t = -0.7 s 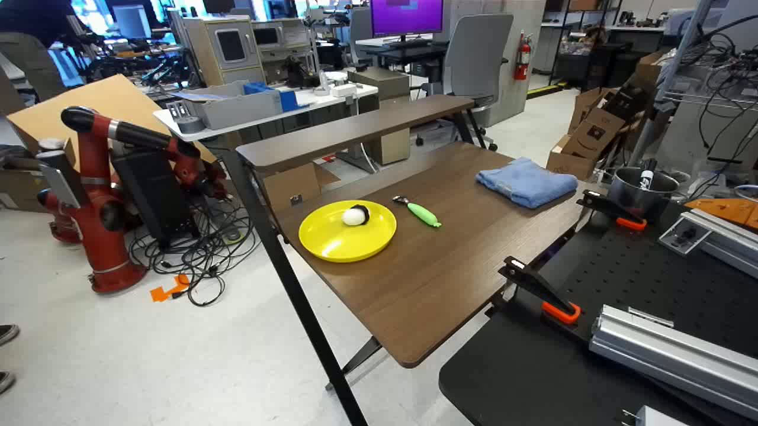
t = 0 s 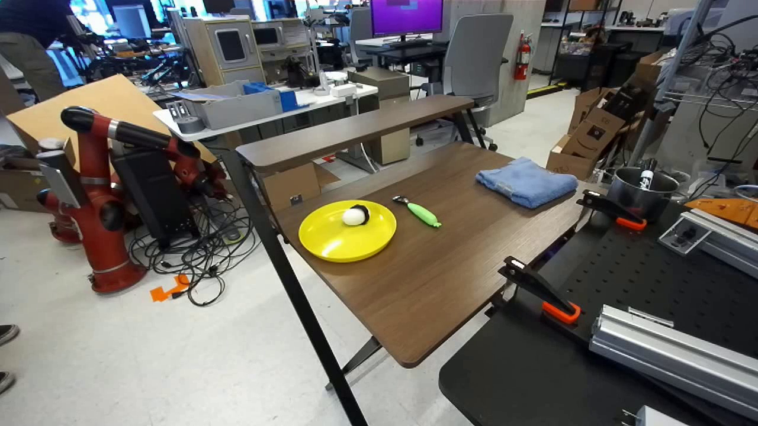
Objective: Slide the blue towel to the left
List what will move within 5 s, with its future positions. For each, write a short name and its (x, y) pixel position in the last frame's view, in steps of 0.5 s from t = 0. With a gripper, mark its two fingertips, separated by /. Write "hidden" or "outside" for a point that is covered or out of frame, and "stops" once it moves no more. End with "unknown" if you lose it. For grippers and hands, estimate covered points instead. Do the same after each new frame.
blue towel: (526, 182) (526, 182) (526, 182) (526, 182) (526, 182) (526, 182) (525, 182) (520, 183) (511, 184) (498, 185) (487, 184)
gripper: outside (623, 10)/(614, 0) (600, 54)/(580, 53) (585, 90)/(561, 93) (569, 127)/(544, 132) (549, 155)/(524, 162) (539, 167)/(513, 177) (531, 170)/(506, 181) (521, 172)/(495, 184) (502, 170)/(477, 183) (485, 167)/(459, 180)

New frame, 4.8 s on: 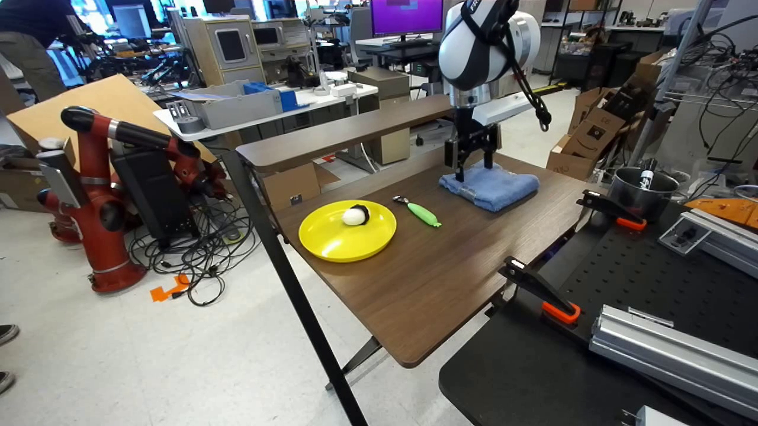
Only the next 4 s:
blue towel: (489, 185) (483, 184) (476, 184) (469, 184) (459, 186) (448, 187) stops
gripper: (488, 168)/(462, 181) (484, 171)/(458, 184) (473, 169)/(447, 181) (465, 171)/(438, 182) (459, 176)/(432, 187) (441, 179)/(412, 188) (425, 176)/(394, 182) (421, 174)/(390, 180) (428, 160)/(397, 166)

